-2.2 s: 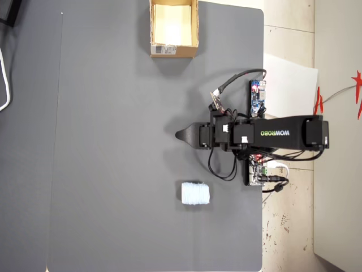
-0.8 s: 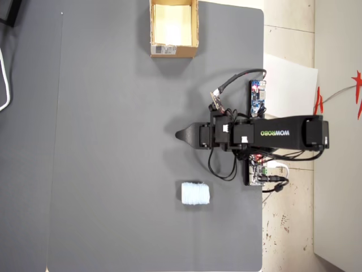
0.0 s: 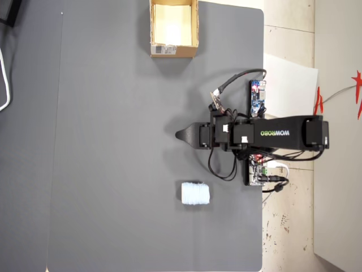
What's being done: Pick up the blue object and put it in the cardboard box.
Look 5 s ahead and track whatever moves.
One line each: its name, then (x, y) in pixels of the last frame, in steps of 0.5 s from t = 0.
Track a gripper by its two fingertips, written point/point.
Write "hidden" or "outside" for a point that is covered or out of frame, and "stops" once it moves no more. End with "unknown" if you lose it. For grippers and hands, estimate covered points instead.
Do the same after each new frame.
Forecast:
black robot gripper: (175, 135)/(181, 135) (175, 135)/(181, 135) (175, 135)/(181, 135) (175, 135)/(181, 135) (176, 145)/(183, 143) (182, 167)/(192, 159) (190, 184)/(197, 170) (194, 196)/(198, 178) (193, 202)/(196, 181) (191, 205)/(195, 185) (190, 201)/(194, 183)

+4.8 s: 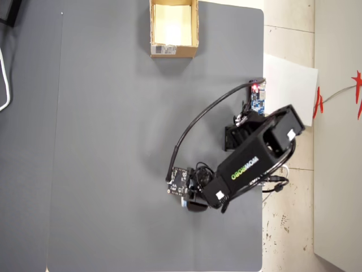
light blue yarn-wrapped block: (196, 197) (193, 184) (180, 167) (167, 137) (172, 69) (184, 28) (177, 23) (170, 19) (179, 29) stops
black robot gripper: (191, 207)/(195, 188) (189, 192)/(193, 176) (170, 174)/(180, 164) (155, 137)/(167, 136) (162, 58)/(171, 68) (180, 12)/(182, 28) (174, 7)/(178, 25) (169, 2)/(177, 25) (164, 19)/(172, 36) (169, 71)/(177, 80) (175, 122)/(183, 124)

